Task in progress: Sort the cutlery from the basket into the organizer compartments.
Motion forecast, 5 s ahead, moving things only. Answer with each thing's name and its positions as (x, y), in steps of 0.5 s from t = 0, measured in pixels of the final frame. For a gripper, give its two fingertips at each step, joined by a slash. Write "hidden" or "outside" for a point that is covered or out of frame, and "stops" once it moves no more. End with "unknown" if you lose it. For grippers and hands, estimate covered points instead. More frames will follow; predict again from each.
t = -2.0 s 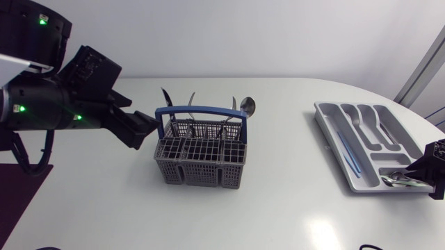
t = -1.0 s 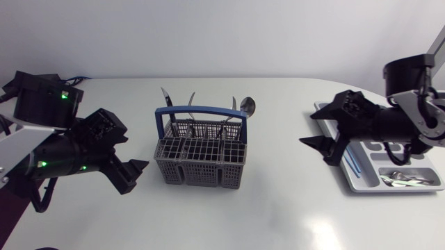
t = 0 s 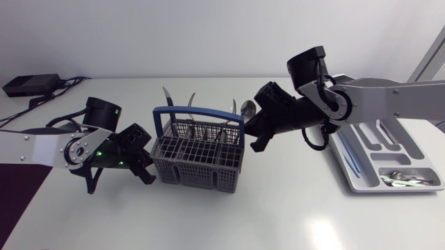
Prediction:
grey cutlery basket with blue handle: (198, 151) (205, 156) (205, 156) (208, 154) (211, 153) (214, 151) (214, 151) (214, 151) (212, 151) (207, 149) (205, 148)
silver fork: (224, 128) (234, 142) (234, 142) (237, 141) (238, 151) (238, 162) (238, 162) (238, 162) (233, 162) (222, 161) (216, 160)
silver fork: (191, 122) (208, 124) (208, 124) (211, 124) (225, 127) (241, 132) (241, 132) (241, 132) (238, 132) (235, 133) (234, 133)
silver table knife: (173, 119) (196, 115) (196, 115) (200, 114) (220, 116) (243, 119) (243, 119) (243, 119) (243, 120) stops
large silver spoon: (241, 128) hidden (253, 147) (251, 143) (248, 151) (244, 162) (244, 162) (244, 162) (238, 162) (229, 163) (225, 161)
robot's left gripper: (157, 165)/(157, 165) (161, 150)/(162, 150) (158, 149)/(158, 149) (166, 149)/(166, 149) (176, 138)/(176, 138) (187, 127)/(187, 128) (181, 126)/(181, 126) (213, 160)/(213, 160) (227, 154)/(228, 155) (192, 168)/(192, 168) (159, 167)/(160, 167)
robot's right gripper: (239, 132)/(240, 131) (240, 154)/(240, 154) (273, 145)/(273, 145) (252, 147)/(252, 147) (249, 158)/(249, 158) (250, 170)/(250, 170) (272, 148)/(272, 148) (274, 143)/(274, 143) (277, 135)/(277, 135) (271, 121)/(271, 121) (261, 116)/(262, 116)

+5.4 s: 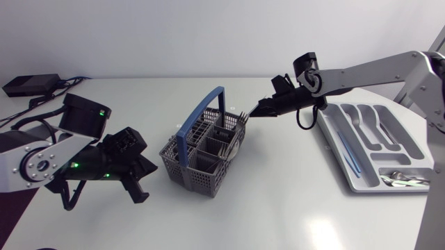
grey cutlery basket with blue handle: (202, 147) (207, 148) (212, 150) stops
silver fork: (211, 160) (208, 159) (205, 159) (198, 157) stops
silver fork: (233, 133) (235, 139) (238, 145) (235, 152) stops
silver table knife: (239, 123) (245, 131) (252, 140) (256, 149) (257, 151) stops
large silver spoon: (222, 160) (213, 164) (203, 168) (190, 164) (184, 159) stops
robot's left gripper: (156, 174)/(157, 174) (166, 161)/(166, 161) (166, 147)/(167, 147) (174, 133)/(175, 133) (161, 128)/(162, 128) (154, 120)/(155, 121) (177, 129)/(177, 130) (165, 137)/(167, 142) (165, 132)/(164, 146) (172, 140)/(164, 153) (181, 141)/(172, 153)
robot's right gripper: (249, 116)/(249, 116) (240, 123)/(240, 123) (250, 141)/(250, 141) (255, 156)/(256, 156) (272, 154)/(272, 154) (293, 142)/(295, 141) (299, 139)/(305, 136) (291, 152)/(300, 145) (286, 157)/(297, 147) (281, 166)/(293, 153) (279, 170)/(291, 156)

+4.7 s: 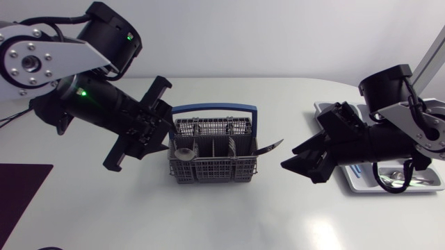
robot's left gripper: (175, 140)/(167, 152) (183, 143)/(174, 154) (181, 144)/(171, 154) (186, 128)/(176, 139) (175, 129)/(173, 133) (179, 120)/(182, 124) (155, 124)/(165, 130) (154, 135)/(170, 139) (167, 147)/(180, 151) (169, 156)/(175, 158) (175, 153)/(179, 154)
robot's right gripper: (280, 167)/(293, 154) (278, 170)/(291, 155) (278, 170)/(291, 154) (278, 174)/(292, 157) (278, 177)/(292, 160) (279, 177)/(293, 158) (280, 178)/(294, 157) (281, 182)/(296, 159) stops

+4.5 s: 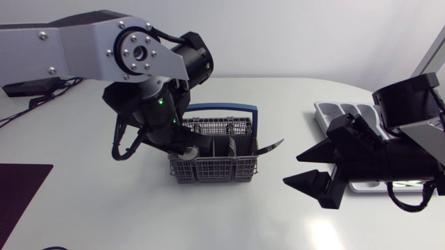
silver fork: (197, 154) (197, 154) (198, 152) (200, 142) (201, 132) (202, 107) (226, 117) (246, 124) stops
large silver spoon: (186, 158) (187, 158) (188, 157) (191, 156) (194, 154) stops
robot's left gripper: (169, 156)/(175, 158) (175, 153)/(179, 154) (176, 154)/(176, 154) (179, 129)/(179, 129) (179, 118)/(179, 118) (176, 95)/(176, 95) (203, 108)/(204, 108) (216, 116)/(217, 116) (218, 116)/(218, 116) (218, 117)/(219, 117) (209, 108)/(229, 112)
robot's right gripper: (282, 184)/(297, 161) (282, 184)/(297, 160) (283, 184)/(298, 160) (283, 185)/(298, 161) (283, 186)/(298, 161) (286, 183)/(302, 156) (276, 168)/(296, 126) (245, 155)/(263, 115) (235, 131)/(243, 116) (235, 122)/(236, 120) (236, 124)/(236, 123)

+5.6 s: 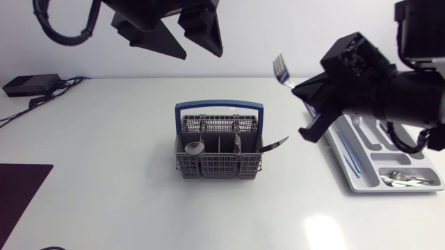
silver fork: (297, 90) (366, 97) (388, 108) (386, 114) (380, 119) (374, 123) (371, 126) (369, 127) stops
robot's left gripper: (185, 63)/(223, 62) (190, 74)/(224, 83) (204, 87)/(233, 106) (210, 101)/(227, 130) (212, 118)/(220, 148) (217, 131)/(229, 156) (222, 135)/(239, 156) (216, 117)/(246, 139) (209, 141)/(236, 152) (215, 143)/(240, 151) (218, 143)/(242, 149)
robot's right gripper: (293, 92)/(293, 92) (358, 92)/(359, 92) (383, 102)/(383, 102) (381, 109)/(382, 108) (376, 117)/(376, 117) (370, 124)/(371, 124) (364, 126)/(374, 125) (360, 128)/(377, 127) (363, 123)/(386, 121) (364, 127)/(387, 125) (366, 125)/(391, 122)

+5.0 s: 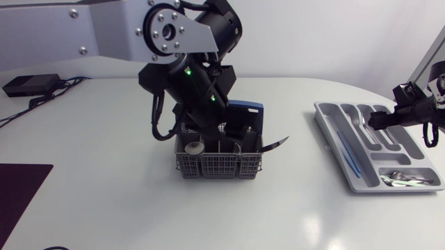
silver fork: (236, 149) (236, 149) (236, 149) (236, 146) (237, 129) (234, 128) (245, 146) (249, 168) (255, 185) (263, 193) (261, 199)
robot's left gripper: (218, 143)/(242, 149) (232, 145)/(242, 147) (238, 149)/(241, 150) (237, 141)/(237, 141) (235, 117)/(235, 117) (227, 119)/(227, 119) (236, 148)/(237, 148) (227, 177)/(227, 177) (225, 202)/(225, 202) (236, 207)/(236, 207) (241, 211)/(241, 211)
robot's right gripper: (366, 125)/(391, 122) (368, 125)/(394, 121) (368, 126)/(394, 122) (370, 125)/(397, 120) (373, 117)/(401, 110) (373, 114)/(401, 105) (354, 127)/(372, 108) (330, 160)/(333, 130) (300, 198)/(291, 158) (281, 223)/(260, 183) (277, 223)/(264, 205)

